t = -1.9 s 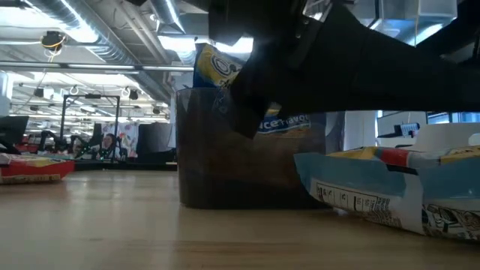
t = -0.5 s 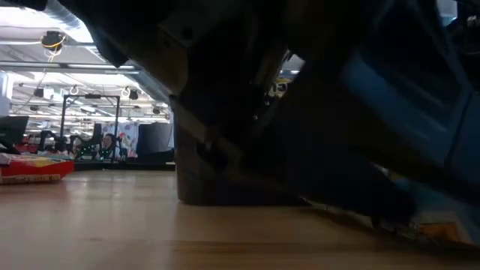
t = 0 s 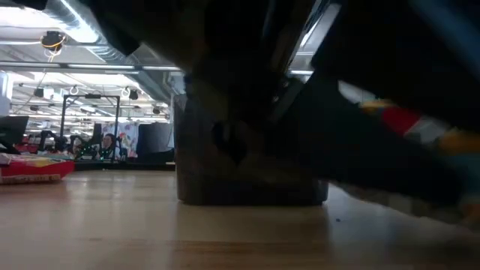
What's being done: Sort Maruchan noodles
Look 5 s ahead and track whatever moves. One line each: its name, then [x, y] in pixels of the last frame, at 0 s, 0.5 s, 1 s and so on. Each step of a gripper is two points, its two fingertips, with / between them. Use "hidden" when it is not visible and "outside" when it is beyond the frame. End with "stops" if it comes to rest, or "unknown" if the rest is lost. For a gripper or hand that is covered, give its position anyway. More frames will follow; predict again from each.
light blue ramen packet: [427, 165] [430, 139] [430, 102] [437, 16] [428, 11] [420, 6] [413, 2] hidden [255, 13] [242, 41] hidden
left gripper: [459, 191]/[478, 120] [470, 155]/[478, 58] [443, 101]/[478, 22] outside outside outside outside outside outside [243, 43]/[238, 48] [237, 73]/[229, 75]
right gripper: outside outside outside outside outside outside outside outside outside [374, 86]/[384, 88] [394, 133]/[405, 135]

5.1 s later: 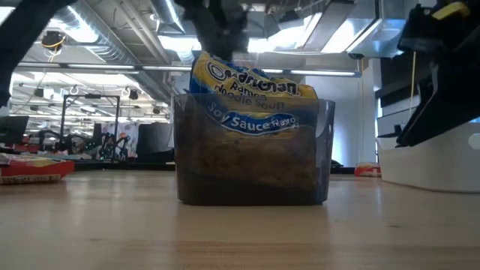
left gripper: [236, 79]/[227, 81] [240, 90]/[230, 92] [244, 101]/[233, 103] [245, 101]/[231, 103] [244, 88]/[227, 88] [242, 67]/[219, 62] [237, 41]/[209, 33] outside outside outside outside
right gripper: [397, 143]/[409, 145] [393, 142]/[402, 145] [389, 142]/[396, 146] [388, 140]/[394, 144] [383, 134]/[388, 138] [376, 125]/[380, 129] [370, 119]/[375, 122] [369, 117]/[373, 120] [367, 115]/[372, 119] stops

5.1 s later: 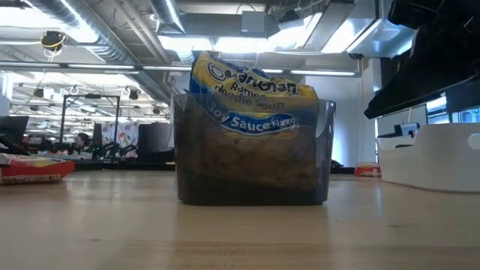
light blue ramen packet: hidden hidden hidden hidden [94, 199] [166, 208] [179, 207] [193, 202] [202, 196] [216, 178] [236, 129]
left gripper: outside outside outside outside [83, 165]/[53, 173] [122, 126]/[118, 119] [75, 152]/[53, 154] [56, 196]/[31, 211] [75, 188]/[43, 213] [68, 146]/[37, 166] [41, 90]/[15, 105]
right gripper: [365, 113]/[370, 118] [364, 112]/[369, 116] [374, 118]/[379, 122] outside [403, 84]/[413, 90] [386, 120]/[424, 128] [337, 123]/[366, 168] [260, 87]/[324, 181] [226, 73]/[309, 170] [230, 90]/[297, 163] [240, 75]/[293, 143]

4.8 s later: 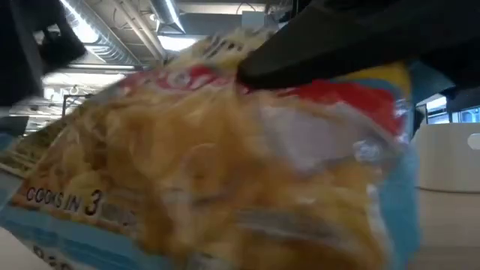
light blue ramen packet: [225, 157] [249, 104] [254, 107] [248, 74] [232, 34] [234, 17] [240, 6] [241, 29] [241, 42] hidden [197, 105]
left gripper: [41, 90]/[15, 105] outside outside outside outside outside outside outside [239, 43]/[233, 46] [226, 82]/[217, 84] [218, 107]/[205, 107]
right gripper: [240, 75]/[293, 143] outside outside outside outside outside outside outside [399, 188]/[405, 195] [394, 191]/[401, 197] [392, 192]/[400, 198]

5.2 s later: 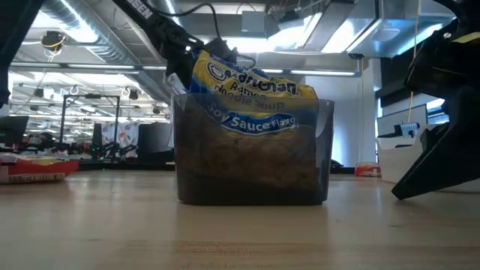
red beef ramen packet: hidden hidden hidden hidden hidden hidden [49, 201] [150, 218] [156, 218] [189, 220] [301, 227]
left gripper: [216, 113]/[201, 113] [221, 109]/[197, 106] [236, 71]/[222, 63] outside outside outside [19, 165]/[0, 173] [176, 165]/[184, 176] [101, 147]/[82, 158] [53, 135]/[24, 153] [106, 146]/[128, 193]
right gripper: [392, 192]/[400, 198] [392, 192]/[400, 198] [390, 184]/[397, 190] [393, 182]/[401, 188] [408, 183]/[417, 190] outside outside outside outside [289, 117]/[315, 159] outside

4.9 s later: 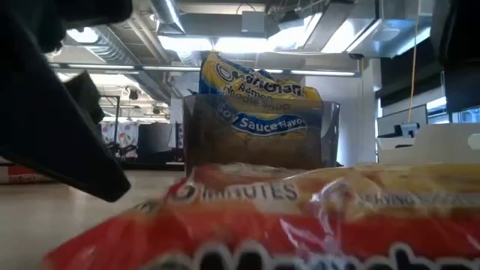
dark translucent plastic bin: [261, 149] [261, 149] [261, 149] [261, 149] hidden hidden hidden [261, 149] [263, 150] [272, 153] [281, 153]
blue and yellow soy sauce ramen packet: [261, 125] [261, 125] [261, 125] [261, 125] hidden hidden hidden [261, 125] [265, 126] [274, 130] [281, 133]
red beef ramen packet: [300, 227] [307, 227] [277, 224] [247, 191] [260, 104] [323, 97] [346, 107] [386, 75] [429, 46] [443, 64] [440, 52]
left gripper: [101, 143]/[121, 195] [127, 161]/[156, 187] [139, 176]/[131, 214] [143, 127]/[94, 157] outside [173, 143]/[187, 75] [178, 123]/[214, 73] [135, 94]/[195, 69] [174, 89]/[217, 69] [239, 113]/[276, 83] [300, 120]/[301, 70]
right gripper: outside outside [419, 146]/[450, 180] [366, 101]/[405, 173] outside outside outside outside outside [427, 43]/[437, 42] [426, 54]/[435, 49]

